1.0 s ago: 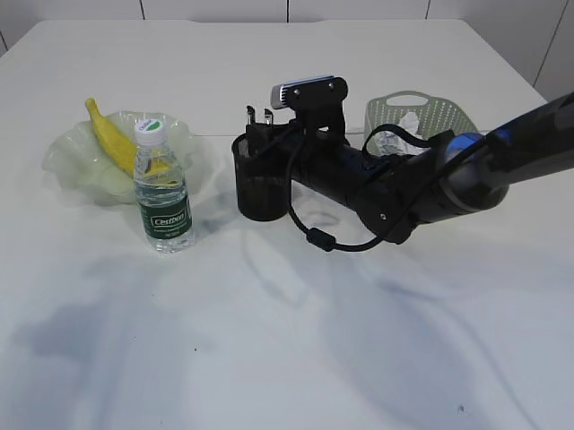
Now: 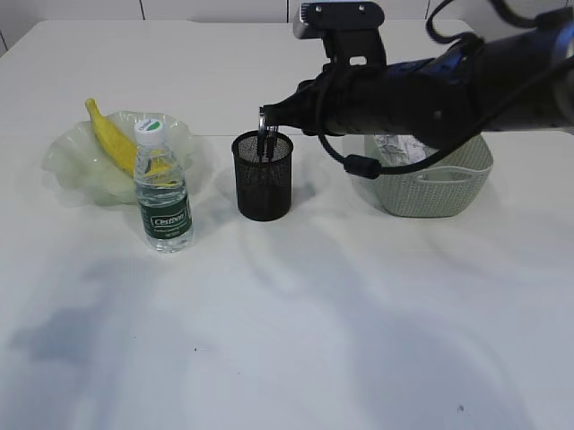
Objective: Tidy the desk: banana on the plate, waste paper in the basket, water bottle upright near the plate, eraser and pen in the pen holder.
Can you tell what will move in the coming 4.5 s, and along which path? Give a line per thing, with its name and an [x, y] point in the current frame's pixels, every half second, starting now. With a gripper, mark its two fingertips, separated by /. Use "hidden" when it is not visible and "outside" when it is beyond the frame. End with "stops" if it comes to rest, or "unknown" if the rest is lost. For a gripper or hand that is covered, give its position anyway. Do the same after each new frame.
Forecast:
robot's right gripper: [292, 110]/[298, 109] [353, 151]/[359, 149] [460, 163]/[466, 163] [537, 158]/[548, 159] outside outside outside stops

